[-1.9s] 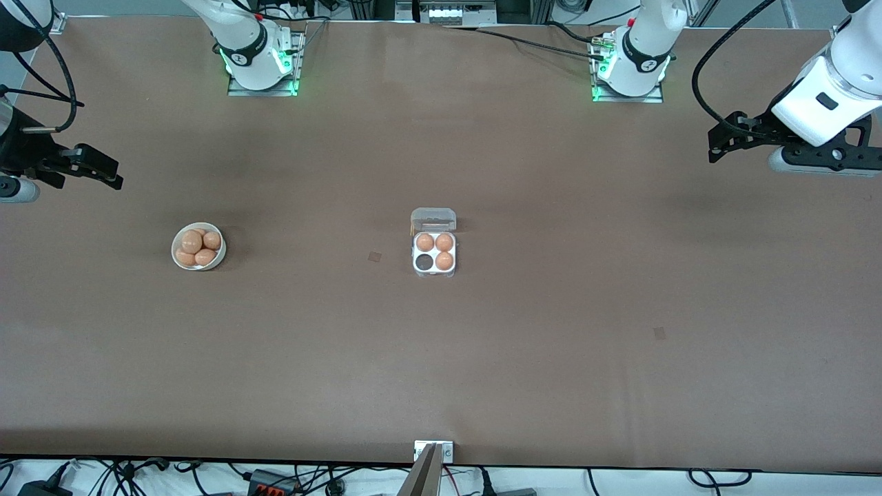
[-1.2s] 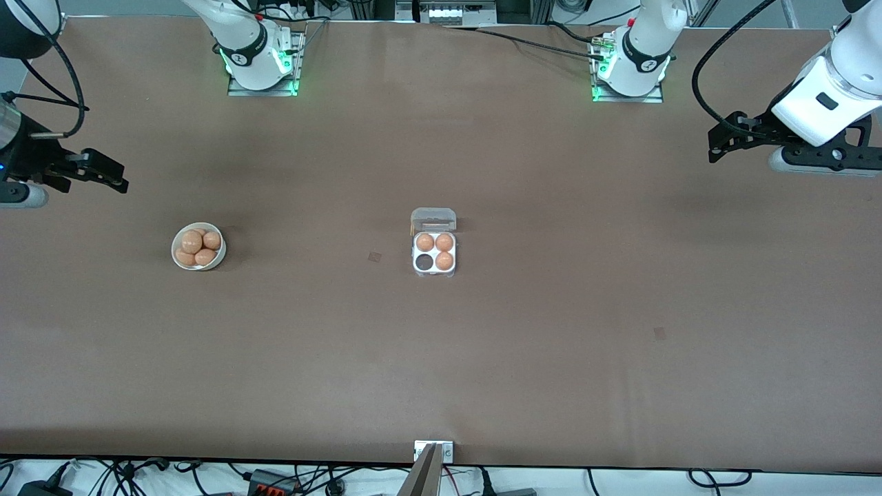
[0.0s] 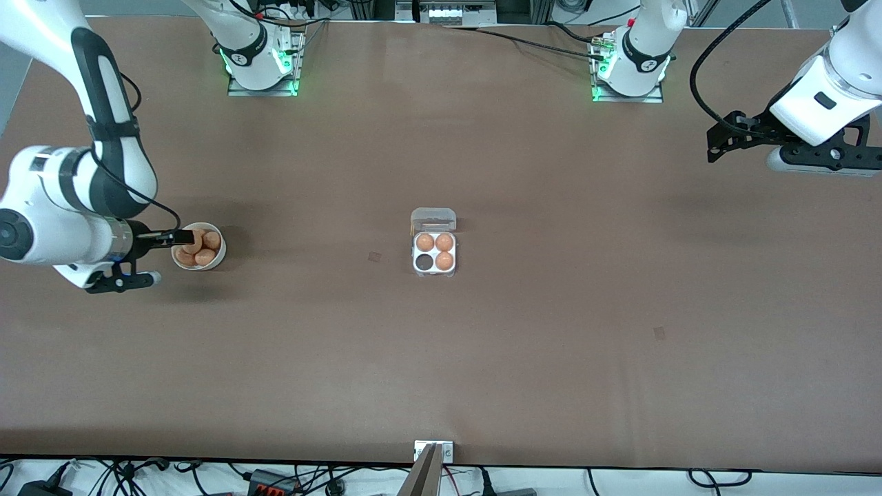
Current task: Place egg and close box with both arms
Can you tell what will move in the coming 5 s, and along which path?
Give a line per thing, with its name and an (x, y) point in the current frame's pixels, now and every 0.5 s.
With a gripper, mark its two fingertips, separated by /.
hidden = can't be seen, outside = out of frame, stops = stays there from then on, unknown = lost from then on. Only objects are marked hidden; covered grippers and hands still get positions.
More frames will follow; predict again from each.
brown egg: (192, 241) (192, 241) (192, 241) (192, 241) (192, 241) (192, 241) (189, 247) (258, 262) (327, 276) (391, 287) (415, 270)
robot's right gripper: (151, 244)/(190, 239) (164, 245)/(199, 235) (174, 245)/(206, 234) (180, 243)/(207, 234) (185, 242)/(203, 235) (185, 243)/(201, 236) (169, 253)/(187, 245) (240, 276)/(258, 267) (321, 294)/(340, 286) (384, 294)/(403, 288) (411, 281)/(429, 277)

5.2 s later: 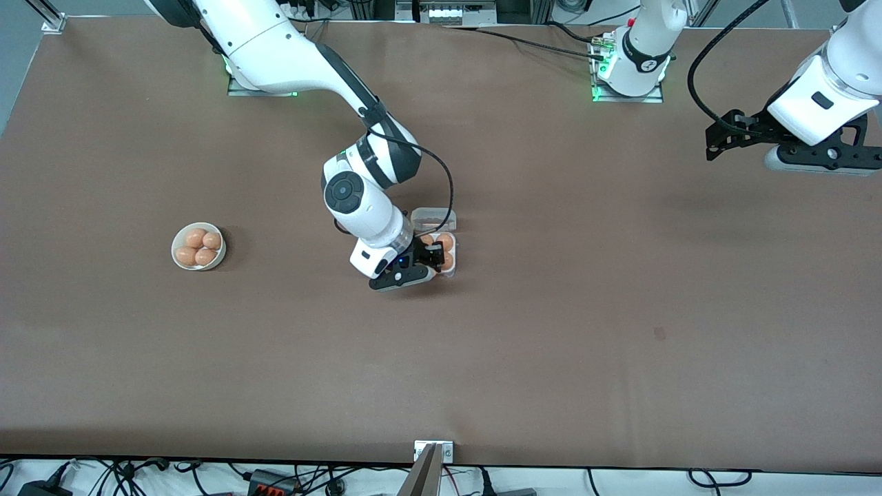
robot's left gripper: (708, 159)/(764, 163) (708, 159)/(764, 163) (708, 159)/(764, 163) (708, 158)/(764, 162) (708, 158)/(764, 162) (712, 158)/(767, 161) (711, 158)/(764, 160) (721, 162)/(737, 163) (719, 153)/(720, 153) (654, 148)/(654, 148) (556, 166)/(557, 166)
robot's right gripper: (419, 274)/(437, 269) (417, 269)/(435, 265) (414, 264)/(432, 260) (396, 265)/(430, 260) (325, 257)/(368, 254) (220, 237)/(269, 240) (128, 241)/(181, 246) (74, 238)/(127, 243) (49, 222)/(104, 225) (65, 192)/(118, 194) (74, 193)/(126, 194)

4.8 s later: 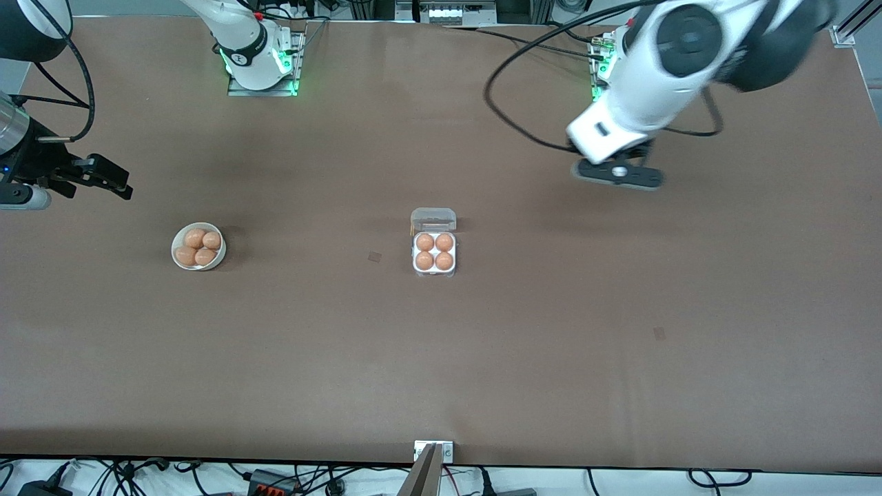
clear plastic egg box lid: (433, 219) (433, 219) (433, 219) (433, 219) (433, 224) (434, 248) stops
robot's left gripper: (591, 162)/(591, 162) (517, 178)/(518, 179) (462, 179)/(463, 179) (438, 190)/(439, 190) (432, 203)/(432, 204) (431, 233)/(431, 233) (444, 252)/(444, 252) (501, 234)/(502, 234) (541, 209)/(563, 211) (611, 203)/(662, 213) (654, 190)/(706, 205)
robot's right gripper: (75, 193)/(127, 195) (65, 193)/(119, 193) (68, 187)/(121, 187) (56, 182)/(110, 182) (54, 181)/(108, 182) (55, 182)/(109, 182) stops

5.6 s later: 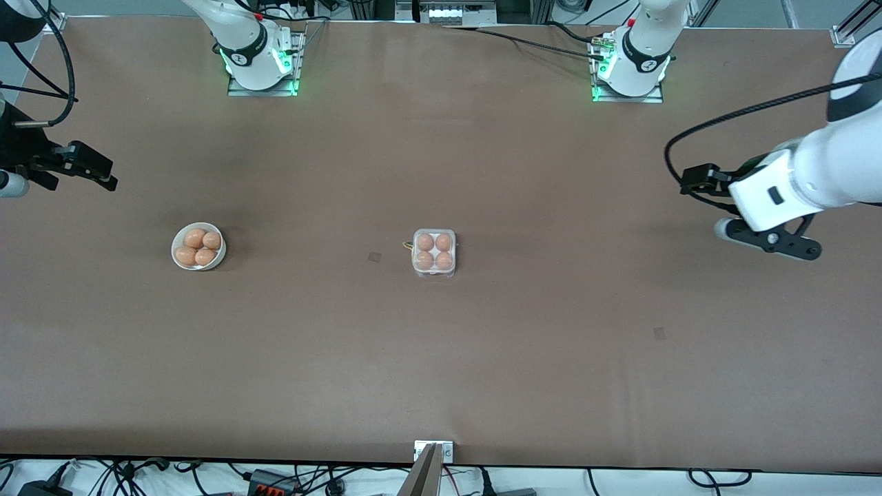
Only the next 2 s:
robot's left gripper: (684, 191)/(734, 206) (709, 174)/(762, 189) (708, 164)/(763, 176) (713, 174)/(766, 174) (721, 174)/(777, 175)

